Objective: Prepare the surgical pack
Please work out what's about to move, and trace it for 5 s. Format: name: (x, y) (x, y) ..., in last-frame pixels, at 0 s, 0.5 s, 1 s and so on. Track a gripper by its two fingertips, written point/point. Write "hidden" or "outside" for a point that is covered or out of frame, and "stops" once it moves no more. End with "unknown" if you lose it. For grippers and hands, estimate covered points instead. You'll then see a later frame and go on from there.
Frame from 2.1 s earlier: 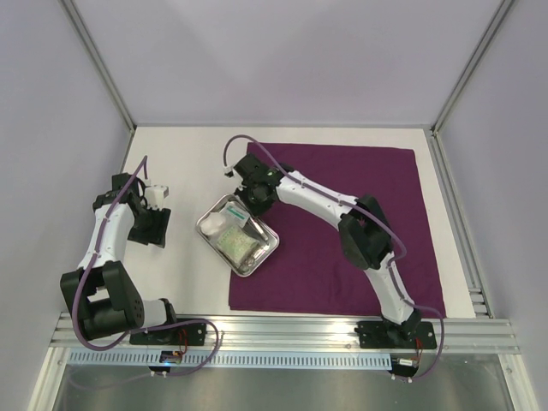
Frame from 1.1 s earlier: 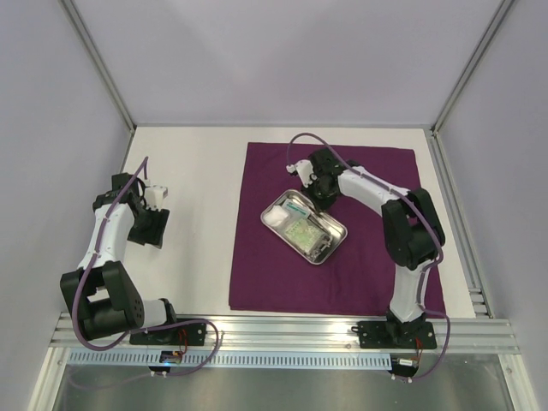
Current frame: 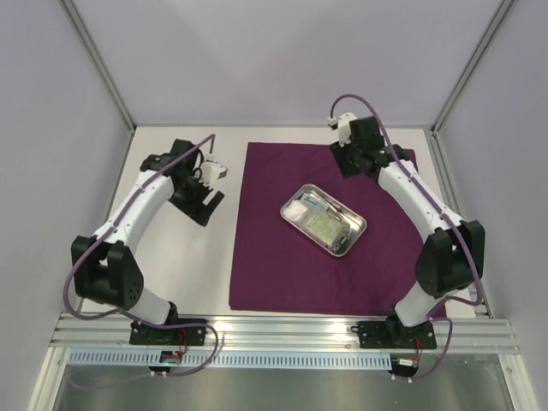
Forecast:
steel tray of surgical supplies: (324, 220) (324, 220) (324, 220) (324, 220) (297, 217) (272, 216) stops
purple cloth: (334, 229) (334, 229) (334, 229) (332, 229) (302, 223) (280, 223) (281, 226) stops
robot's left gripper: (187, 210)/(206, 224) (231, 208)/(248, 218) (243, 211)/(253, 215) (250, 214)/(250, 214) (223, 225)/(223, 225) (199, 240)/(199, 240) (193, 248)/(199, 248) (179, 238)/(189, 239) stops
robot's right gripper: (345, 170)/(357, 164) (426, 220)/(440, 230) (420, 228)/(430, 237) (417, 223)/(417, 223) (367, 193)/(367, 193) (323, 179)/(323, 179) (373, 188)/(379, 190) (319, 202)/(329, 204) (300, 215)/(305, 216) (301, 224)/(305, 224) (306, 215)/(316, 218)

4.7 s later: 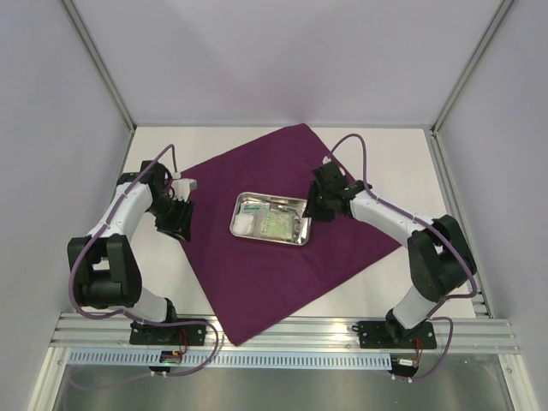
purple cloth: (282, 228) (282, 228) (282, 228) (282, 228) (282, 228) (282, 228) (282, 228) (282, 224) (283, 217) (284, 208) (285, 200)
robot's left gripper: (180, 238)/(190, 240) (181, 238)/(190, 240) (181, 239)/(190, 241) (180, 238)/(190, 240) (174, 241)/(184, 243) (172, 241)/(182, 244) (171, 241)/(182, 244) (170, 239)/(181, 242) (168, 217)/(179, 220) (177, 198)/(188, 202) (192, 192)/(205, 197)
robot's right gripper: (304, 216)/(312, 218) (307, 223)/(310, 224) (303, 232)/(305, 233) (295, 230)/(307, 232) (233, 331)/(237, 313) (238, 347)/(239, 329) (233, 333)/(233, 332) (243, 288)/(243, 288) (259, 231)/(259, 231) (276, 167)/(276, 167) (284, 152)/(284, 152)

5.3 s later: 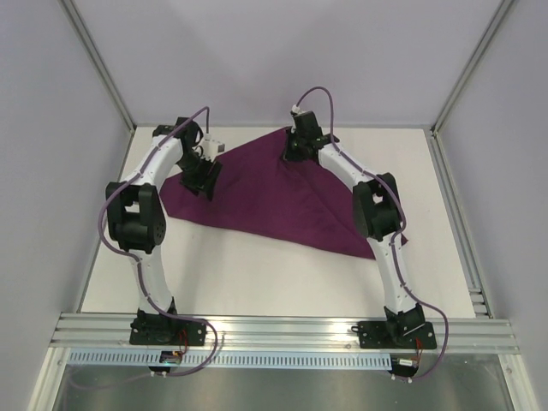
purple cloth: (286, 195) (286, 195) (286, 195) (286, 195) (286, 195) (279, 196) (275, 196) stops
robot's left gripper: (199, 194)/(212, 199) (199, 198)/(212, 203) (164, 194)/(181, 194) (173, 208)/(191, 207) (181, 208)/(183, 208) (180, 219)/(180, 219) (173, 225)/(175, 225) (201, 204)/(205, 206) (214, 225)/(218, 226) (218, 213)/(221, 214) (226, 211)/(229, 212)
robot's right gripper: (285, 157)/(285, 157) (286, 158)/(304, 163) (333, 162)/(352, 168) (374, 228)/(390, 240) (377, 239)/(386, 247) (382, 230)/(383, 230) (381, 215)/(393, 223) (333, 203)/(336, 203) (319, 217)/(319, 217) (321, 208)/(321, 208) (309, 208)/(309, 208)

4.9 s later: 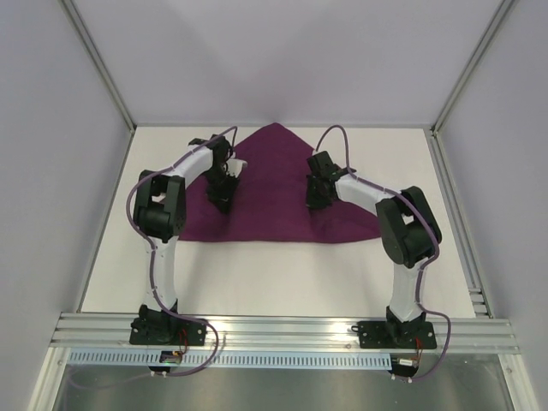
purple cloth: (274, 196) (274, 196) (274, 196) (274, 196) (274, 196) (274, 196) (274, 196) (275, 196) (276, 196) (288, 194) (292, 194)
robot's left gripper: (225, 211)/(229, 213) (225, 211)/(229, 212) (216, 222)/(220, 224) (216, 231)/(219, 232) (176, 208)/(187, 209) (150, 219)/(167, 213) (155, 216)/(163, 212) (167, 210)/(167, 210) (177, 195)/(177, 195) (242, 169)/(242, 169) (285, 184)/(285, 184)
robot's right gripper: (309, 208)/(309, 208) (310, 208)/(310, 208) (316, 205)/(317, 205) (319, 227)/(319, 227) (327, 208)/(328, 208) (338, 211)/(339, 211) (354, 216)/(355, 216) (368, 217)/(369, 217) (372, 223)/(373, 224) (361, 224)/(361, 224) (325, 218)/(325, 218)

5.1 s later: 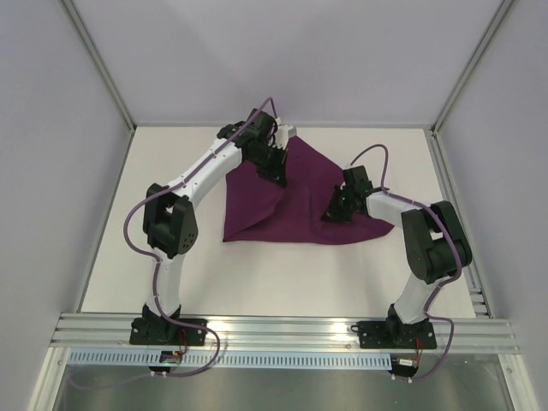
robot's left gripper: (287, 185)/(287, 185) (298, 208)/(300, 208) (288, 185)/(302, 196) (222, 206)/(239, 215) (220, 215)/(237, 223) stops
robot's right gripper: (323, 218)/(323, 218) (320, 216)/(322, 217) (313, 198)/(321, 201) (290, 213)/(300, 219) (286, 218)/(287, 219) (285, 220)/(285, 220) (286, 227)/(293, 231) (306, 211)/(317, 218) (357, 202)/(367, 211) (392, 219)/(401, 228) (388, 215)/(388, 215)

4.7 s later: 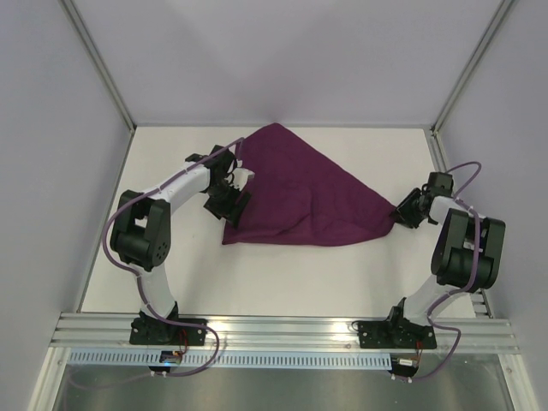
purple cloth: (293, 196) (286, 193) (280, 190) (272, 188) (268, 188) (264, 188) (261, 189) stops
robot's left gripper: (222, 218)/(237, 227) (221, 217)/(236, 226) (217, 219)/(231, 228) (218, 219)/(231, 227) (213, 219)/(228, 226) (202, 212)/(219, 219) (197, 204)/(215, 207) (211, 202)/(226, 204) (222, 211)/(223, 211) (221, 211)/(222, 211) (216, 210)/(218, 211)
robot's right gripper: (390, 215)/(395, 221) (387, 214)/(387, 214) (349, 180)/(349, 180) (268, 174)/(268, 174) (241, 190)/(241, 190) (233, 203)/(233, 203) (221, 216)/(229, 219) (230, 199)/(243, 201) (251, 227)/(253, 227) (256, 246)/(256, 246) (245, 221)/(245, 221)

